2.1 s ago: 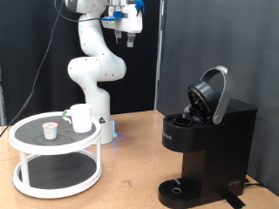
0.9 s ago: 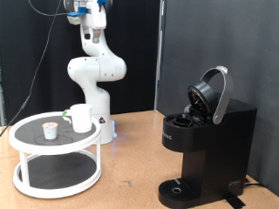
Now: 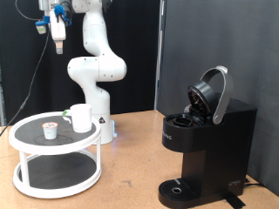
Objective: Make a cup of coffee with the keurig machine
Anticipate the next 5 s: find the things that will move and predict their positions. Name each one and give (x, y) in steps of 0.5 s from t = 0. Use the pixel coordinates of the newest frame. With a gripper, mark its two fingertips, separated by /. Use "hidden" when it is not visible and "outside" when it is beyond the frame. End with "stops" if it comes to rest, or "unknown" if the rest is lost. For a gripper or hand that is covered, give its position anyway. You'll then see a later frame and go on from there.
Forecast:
white coffee pod with orange rim: (50, 131) (50, 131) (50, 131) (50, 131) (50, 131) (50, 131) (50, 131) (50, 130) (49, 120) (55, 105) (74, 98)
gripper: (57, 49)/(59, 53) (57, 54)/(58, 59) (52, 78)/(53, 84) (52, 100)/(52, 106) (51, 112)/(50, 119) (50, 119)/(49, 127) (50, 123)/(49, 131) (49, 126)/(49, 130) (49, 116)/(49, 120) (48, 104)/(48, 108) (71, 95)/(70, 97)

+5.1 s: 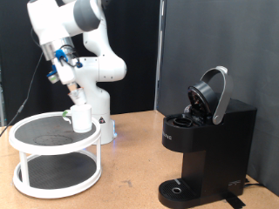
white coffee pod with orange rim: (78, 97) (90, 93) (117, 82) (131, 75) (152, 67) (163, 67) (167, 73) (174, 88) (176, 102) (177, 113) (178, 114)
gripper: (76, 94)/(75, 95) (86, 92)/(86, 94) (115, 79)/(115, 80) (126, 74)/(126, 75) (147, 66)/(148, 66) (160, 63)/(163, 63) (163, 72)/(166, 73) (170, 87)/(174, 89) (170, 102)/(174, 106) (173, 109)/(177, 112) (174, 110)/(178, 114)

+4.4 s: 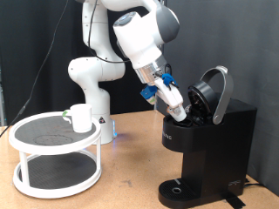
white coffee pod with orange rim: (177, 112) (178, 114) (179, 115) (181, 116) (182, 117) (183, 120) stops
gripper: (172, 108)/(176, 112) (174, 110)/(178, 114) (174, 112)/(179, 115) (173, 111)/(181, 118) (176, 101)/(186, 108) (178, 102)/(188, 110) (178, 107)/(188, 115) (174, 97)/(183, 102) (167, 93)/(176, 97) (168, 73)/(177, 74) (174, 47)/(180, 43)

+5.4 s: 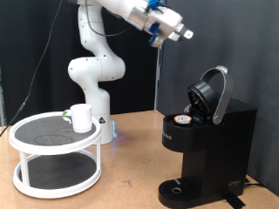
black Keurig lid with silver handle: (209, 95) (209, 95) (209, 95) (209, 95) (209, 95) (209, 95) (209, 95) (209, 95) (208, 95) (203, 96) (198, 101)
gripper: (184, 42)/(190, 38) (205, 44)/(214, 39) (215, 47)/(227, 43) (218, 41)/(233, 42) (228, 44)/(244, 46) (230, 51)/(247, 55) (232, 59)/(240, 61) (229, 67)/(230, 67) (223, 69)/(223, 69) (209, 67)/(209, 67) (189, 74)/(189, 74)

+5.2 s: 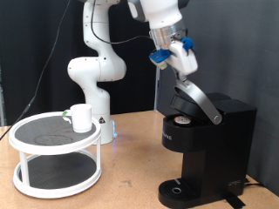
black Keurig lid with silver handle: (196, 104) (193, 111) (191, 114) stops
gripper: (182, 79)/(182, 79) (167, 96)/(167, 96) (161, 115)/(161, 115) (161, 115)/(161, 115) (155, 108)/(155, 108) (160, 99)/(160, 99) (155, 99)/(155, 99) (149, 97)/(149, 97) (135, 91)/(135, 91) (117, 85)/(117, 85) (111, 82)/(111, 82)

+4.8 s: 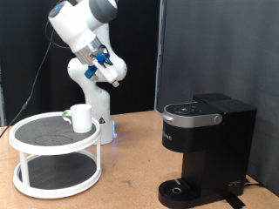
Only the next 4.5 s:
gripper: (116, 85)/(116, 85) (100, 77)/(100, 77) (79, 73)/(79, 73) (75, 73)/(75, 73) (61, 78)/(61, 78) (58, 91)/(58, 91) (62, 105)/(60, 109) (66, 111)/(65, 117) (68, 114)/(67, 119) (68, 117)/(68, 119)

